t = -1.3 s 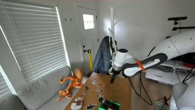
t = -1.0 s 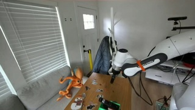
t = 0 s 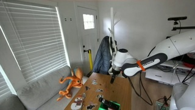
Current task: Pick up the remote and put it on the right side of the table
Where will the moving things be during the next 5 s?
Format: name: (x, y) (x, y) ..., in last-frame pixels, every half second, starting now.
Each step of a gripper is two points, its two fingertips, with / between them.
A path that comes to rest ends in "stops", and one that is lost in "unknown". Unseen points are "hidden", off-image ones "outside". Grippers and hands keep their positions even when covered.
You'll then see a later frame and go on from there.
black remote control: (109, 104) (109, 104) (109, 104) (109, 104) (109, 104) (109, 103) (108, 102) (108, 99) (107, 92) (108, 94) (109, 96)
green plastic bin: (109, 109) (109, 109) (109, 109) (109, 109) (109, 109) (109, 109) (109, 109) (109, 107) (108, 104) (109, 105) (110, 107)
gripper: (114, 76)/(111, 83) (113, 78)/(111, 84) (106, 82)/(104, 89) (105, 90)/(103, 98) (110, 91)/(109, 99) (107, 95)/(106, 104) (104, 100)/(104, 105) (102, 100)/(102, 101) (102, 92)/(101, 93) (104, 100)/(104, 101) (104, 97)/(103, 98)

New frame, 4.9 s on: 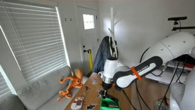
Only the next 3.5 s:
black remote control: (109, 96) (109, 95) (108, 92) (109, 85) (114, 79) (117, 78) stops
gripper: (104, 97)/(104, 98) (103, 96)/(103, 97) (103, 99)/(103, 100) (105, 80)/(105, 81) (107, 80)/(107, 80) (116, 77)/(116, 78) (115, 78)/(115, 79) (111, 70)/(109, 75)

